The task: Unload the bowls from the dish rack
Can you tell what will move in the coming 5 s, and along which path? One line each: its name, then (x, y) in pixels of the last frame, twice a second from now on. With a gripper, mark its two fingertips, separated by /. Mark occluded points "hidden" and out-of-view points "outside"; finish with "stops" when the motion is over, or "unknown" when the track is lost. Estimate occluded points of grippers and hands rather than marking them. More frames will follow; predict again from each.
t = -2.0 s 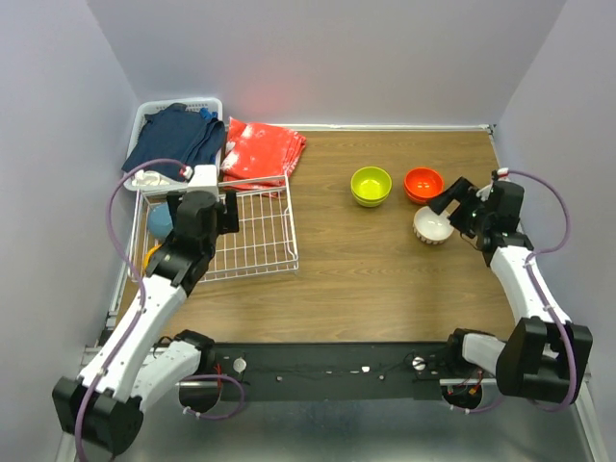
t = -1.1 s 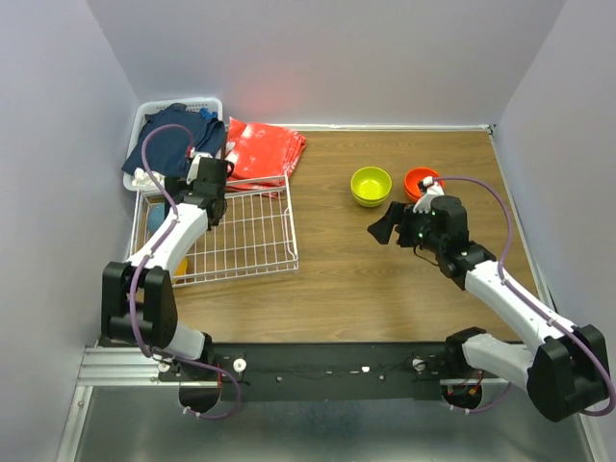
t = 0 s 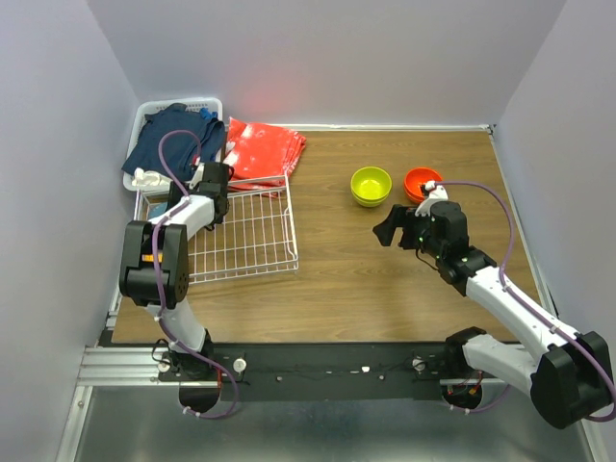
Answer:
blue bowl: (165, 219) (167, 217) (176, 214) (201, 228) (203, 228) (207, 225) (213, 220) (214, 217) (213, 215) (213, 214) (213, 210)
robot's left gripper: (164, 217)/(190, 220) (169, 215)/(189, 219) (183, 207)/(185, 207) (178, 205)/(192, 207) (186, 214)/(215, 218) (209, 212)/(238, 214) (203, 208)/(235, 203) (190, 241)/(211, 219) (199, 236)/(212, 211) (199, 228)/(207, 205) (197, 219)/(202, 205)
robot's right gripper: (375, 227)/(403, 227) (376, 227)/(403, 227) (375, 228)/(403, 228) (375, 229)/(402, 229) (375, 230)/(402, 230) (374, 231)/(402, 231) (374, 230)/(402, 231) (374, 232)/(401, 232) (370, 236)/(397, 236) stops

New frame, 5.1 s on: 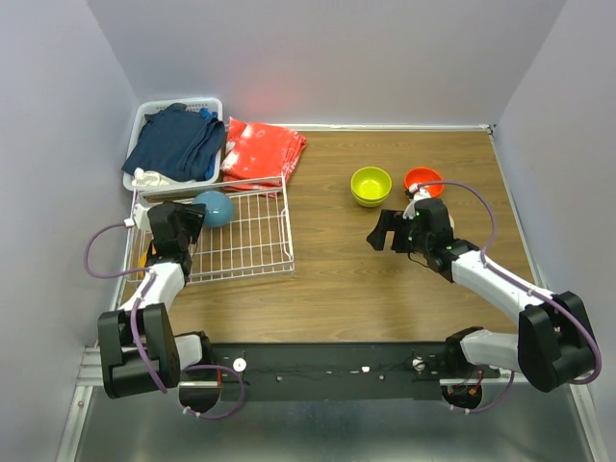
blue bowl: (213, 209) (209, 197) (236, 189) (284, 201) (323, 225) (337, 238) (339, 241) (341, 245) (349, 242) (361, 234) (378, 225)
robot's left gripper: (196, 219)/(201, 204) (184, 205)/(193, 191) (212, 184)/(231, 181) (269, 194)/(287, 207) (318, 219)/(327, 238) (340, 234)/(341, 252) (345, 236)/(345, 254) (349, 241)/(347, 258) (350, 234)/(349, 262) (336, 222)/(346, 255) (274, 188)/(305, 210)
robot's right gripper: (368, 238)/(395, 238) (367, 237)/(394, 237) (370, 221)/(397, 221) (376, 216)/(404, 216) (370, 193)/(400, 195) (361, 198)/(388, 199) (350, 225)/(374, 223) (347, 249)/(363, 246) (358, 246)/(358, 246) (383, 230)/(383, 230) (399, 224)/(399, 224)

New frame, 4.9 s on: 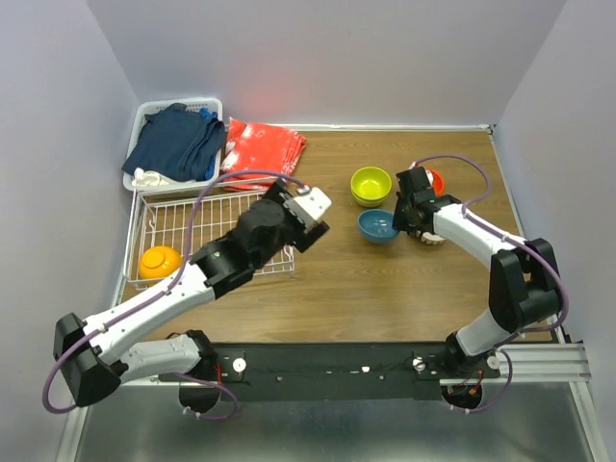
yellow-orange bowl: (161, 265) (161, 265) (161, 265) (161, 265) (161, 265) hidden (177, 244) (181, 234) (180, 232) (170, 227) (166, 224)
robot's left gripper: (291, 195)/(317, 222) (237, 185)/(273, 196) (225, 186)/(262, 194) (207, 193)/(243, 196) (165, 237)/(198, 226) (155, 257)/(185, 241) (172, 227)/(202, 213) (174, 205)/(203, 192) (179, 225)/(207, 209) (169, 212)/(199, 199) (162, 206)/(195, 208)
robot's right gripper: (399, 225)/(399, 225) (396, 223)/(398, 224) (391, 215)/(404, 218) (382, 195)/(410, 199) (373, 207)/(399, 208) (370, 208)/(397, 207) (372, 207)/(399, 206) (372, 207)/(400, 207) (372, 208)/(400, 208) (374, 209)/(402, 209) (365, 215)/(393, 211)

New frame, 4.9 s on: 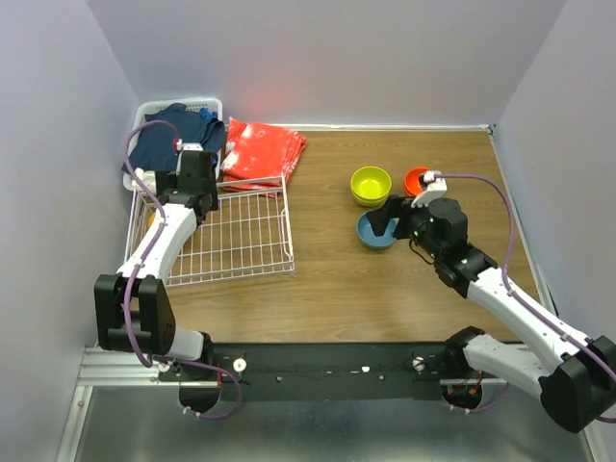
robot's left gripper: (164, 204)/(197, 202) (160, 218)/(189, 229) (167, 218)/(192, 234) (166, 212)/(194, 225) (163, 219)/(190, 232) (161, 222)/(187, 235) (162, 220)/(186, 234) (169, 219)/(189, 230) (165, 209)/(189, 216) (172, 200)/(197, 203) (190, 189)/(217, 185)
robot's right gripper: (369, 212)/(397, 210) (355, 224)/(383, 217) (358, 223)/(388, 217) (357, 224)/(387, 219) (356, 226)/(386, 220) (356, 227)/(385, 221) (356, 228)/(385, 222) (355, 229)/(385, 223) (353, 232)/(382, 225) (345, 237)/(373, 229) (330, 230)/(358, 221)

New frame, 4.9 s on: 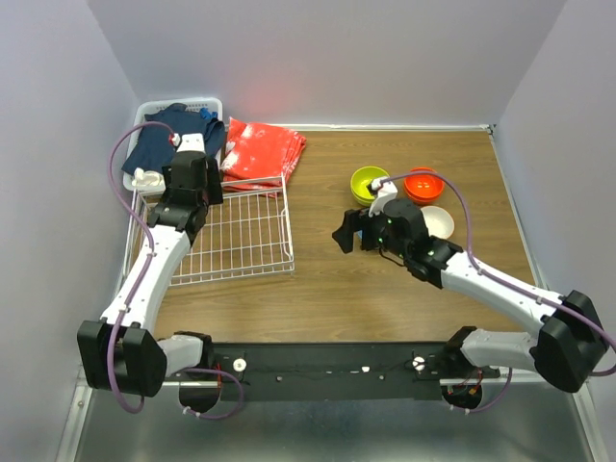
yellow-orange bowl: hidden (227, 180) (263, 184) (279, 192) (291, 197) (336, 239) (370, 265) (382, 270) stops
robot's left gripper: (184, 190)/(211, 187) (218, 180)/(242, 176) (245, 183)/(264, 180) (260, 188)/(276, 187) (254, 191)/(276, 192) (191, 200)/(227, 199) (167, 208)/(205, 201) (167, 209)/(205, 201) (157, 214)/(196, 206) (126, 251)/(165, 238) (136, 261)/(173, 245)
robot's right gripper: (334, 233)/(361, 224) (312, 218)/(337, 210) (285, 209)/(305, 205) (282, 201)/(292, 201) (299, 199)/(299, 199) (355, 229)/(355, 229) (394, 277)/(394, 277) (393, 274)/(412, 277) (411, 214)/(445, 225) (475, 206)/(509, 224) (487, 220)/(518, 237)

